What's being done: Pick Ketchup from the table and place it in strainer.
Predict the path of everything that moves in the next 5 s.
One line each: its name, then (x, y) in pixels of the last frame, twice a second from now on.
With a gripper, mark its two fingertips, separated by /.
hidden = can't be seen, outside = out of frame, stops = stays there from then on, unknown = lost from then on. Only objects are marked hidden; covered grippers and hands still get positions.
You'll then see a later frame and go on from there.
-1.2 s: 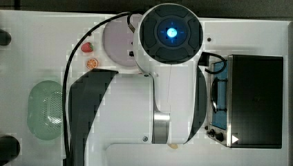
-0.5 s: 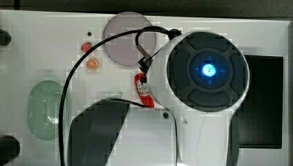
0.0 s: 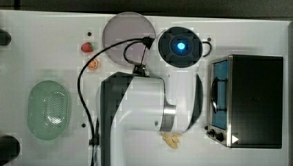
red ketchup bottle: hidden (144, 91) (144, 91) hidden (146, 90) (146, 88) hidden (117, 82) (93, 92) (68, 103) (57, 108)
gripper: (169, 83)/(143, 76) (161, 85)/(139, 89) (158, 83)/(138, 88) (154, 92)/(136, 98) (150, 97)/(137, 101) (152, 95)/(139, 98) (152, 92)/(136, 97) (109, 92)/(91, 96) (63, 108)/(45, 109) (52, 113)/(33, 112) (65, 114)/(44, 109)

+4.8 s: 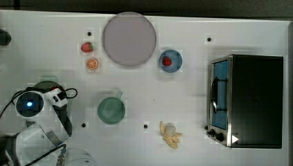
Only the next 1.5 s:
gripper: (60, 114)/(38, 111) (67, 102)/(44, 95) (86, 93)/(58, 74) (147, 111)/(126, 82)

